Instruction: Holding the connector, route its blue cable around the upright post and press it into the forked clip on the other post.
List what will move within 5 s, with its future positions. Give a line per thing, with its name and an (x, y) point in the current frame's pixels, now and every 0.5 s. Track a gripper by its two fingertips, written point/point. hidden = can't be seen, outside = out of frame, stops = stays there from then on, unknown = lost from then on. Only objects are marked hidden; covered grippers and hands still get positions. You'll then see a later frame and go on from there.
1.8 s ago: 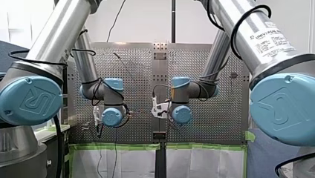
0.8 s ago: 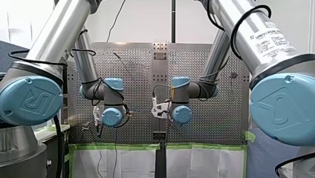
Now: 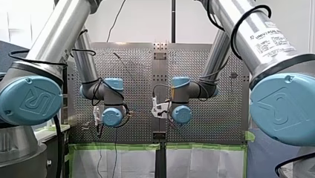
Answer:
blue cable with connector: (116, 142) (116, 142) (111, 141) (110, 141) (118, 134) (122, 126) (119, 120) (112, 115) (104, 113) stops
left gripper: (122, 110)/(122, 113) (122, 110)/(122, 113) (117, 109)/(117, 112) (117, 109)/(117, 112) (124, 100)/(124, 103) (126, 84)/(126, 87) (120, 69)/(120, 72) (113, 57)/(113, 60) (108, 49)/(109, 52) (107, 47)/(108, 50) (104, 48)/(105, 51)
right gripper: (175, 108)/(175, 112) (175, 108)/(175, 112) (171, 113)/(171, 117) (171, 113)/(171, 116) (170, 96)/(170, 99) (168, 75)/(168, 79) (165, 66)/(165, 69) (163, 57)/(163, 60) (162, 52)/(162, 55) stops

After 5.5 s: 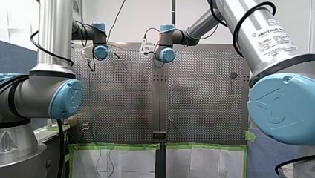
blue cable with connector: (100, 112) (102, 114) (108, 118) (109, 119) (111, 119) (113, 119) (117, 119) (120, 118) (124, 113) (128, 107) (130, 106)
left gripper: (100, 49)/(100, 52) (103, 57)/(103, 60) (106, 63)/(106, 66) (107, 64)/(107, 67) stops
right gripper: (161, 53)/(161, 57) (163, 55)/(163, 58) (165, 61)/(165, 65) (165, 67)/(165, 70) (166, 72)/(166, 75) (168, 78)/(168, 82) (174, 86)/(174, 90) (185, 94)/(185, 97) (197, 101)/(197, 105) (207, 114)/(207, 117) (210, 127)/(210, 130)

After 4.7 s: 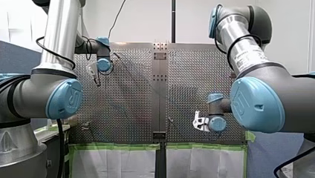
blue cable with connector: (129, 105) (130, 107) (131, 109) (133, 111) (133, 113) (134, 115) (134, 116) (132, 113) stops
right gripper: (210, 120)/(210, 123) (210, 132)/(210, 135) (210, 143)/(210, 147) (209, 154)/(209, 157) (209, 157)/(209, 161) (210, 160)/(210, 164) (210, 160)/(210, 164) (211, 149)/(211, 152) (213, 141)/(213, 144) (214, 139)/(214, 142) (215, 139)/(215, 142)

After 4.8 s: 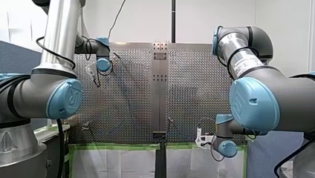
left gripper: (108, 64)/(109, 68) (107, 64)/(109, 69) (101, 60)/(103, 64) (104, 40)/(105, 44) (108, 21)/(109, 24) (118, 28)/(118, 31) (120, 41)/(119, 43) (120, 46)/(118, 48) (116, 52)/(114, 53) (112, 54)/(110, 55) (111, 54)/(109, 55)

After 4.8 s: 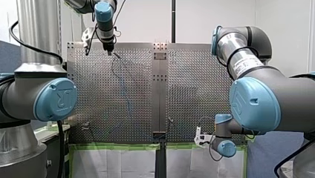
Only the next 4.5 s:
left gripper: (111, 55)/(109, 55) (111, 54)/(109, 54) (111, 50)/(109, 50) (111, 46)/(109, 47) (115, 50)/(113, 51) (119, 56)/(117, 57) (124, 61)/(122, 62) (127, 65)/(125, 67) (126, 70)/(124, 71) (122, 70)/(120, 72)

